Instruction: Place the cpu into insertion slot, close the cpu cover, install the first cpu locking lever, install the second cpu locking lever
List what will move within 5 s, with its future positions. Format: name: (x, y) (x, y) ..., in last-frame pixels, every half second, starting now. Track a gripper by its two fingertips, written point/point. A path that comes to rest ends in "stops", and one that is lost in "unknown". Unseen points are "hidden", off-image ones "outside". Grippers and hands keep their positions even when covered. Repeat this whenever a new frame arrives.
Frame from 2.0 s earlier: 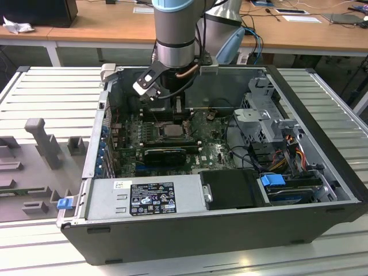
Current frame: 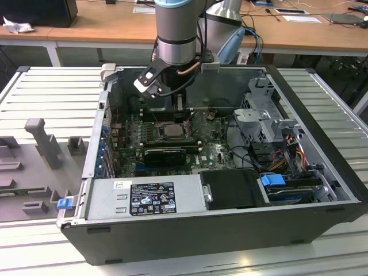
gripper: (179, 123)/(179, 123) (179, 121)/(179, 121) (179, 121)/(179, 121) (179, 120)/(179, 120) (179, 120)/(179, 120) (179, 119)/(179, 119) (180, 117)/(180, 117) (183, 116)/(183, 115) (186, 114)/(186, 114) (194, 114)/(194, 114) (197, 114)/(197, 114)

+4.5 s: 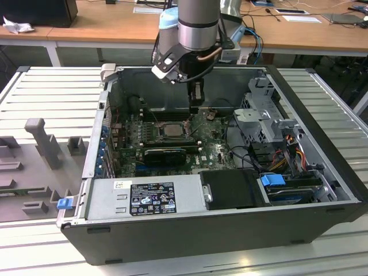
gripper: (194, 114)/(194, 114) (197, 114)/(197, 114) (204, 114)/(204, 114) (212, 115)/(212, 115) (211, 117)/(211, 117) (206, 117)/(206, 117) (205, 117)/(205, 117) stops

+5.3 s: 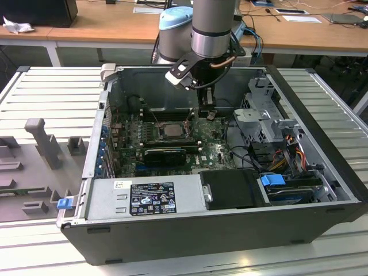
metal CPU cover: (188, 123) (187, 123) (186, 122) (185, 122) (176, 129) stops
gripper: (202, 118)/(202, 117) (200, 118)/(200, 117) (197, 118)/(197, 117) (195, 118)/(194, 118) (189, 119)/(189, 118) (185, 122)/(185, 121) (179, 122)/(179, 122) (175, 122)/(175, 122) (175, 121)/(175, 121) (175, 115)/(175, 115) (175, 115)/(175, 115)

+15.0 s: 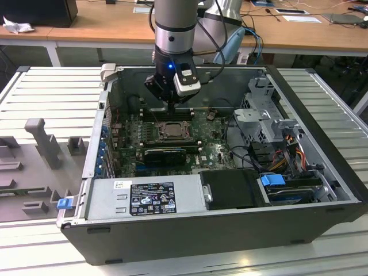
gripper: (171, 113)/(171, 113) (171, 113)/(171, 113) (171, 114)/(170, 113) (170, 114)/(169, 114) (164, 114)/(164, 114) (161, 114)/(161, 114) (156, 114)/(156, 114) (148, 114)/(148, 114) (145, 114)/(145, 114) (144, 114)/(143, 114) (144, 111)/(143, 111)

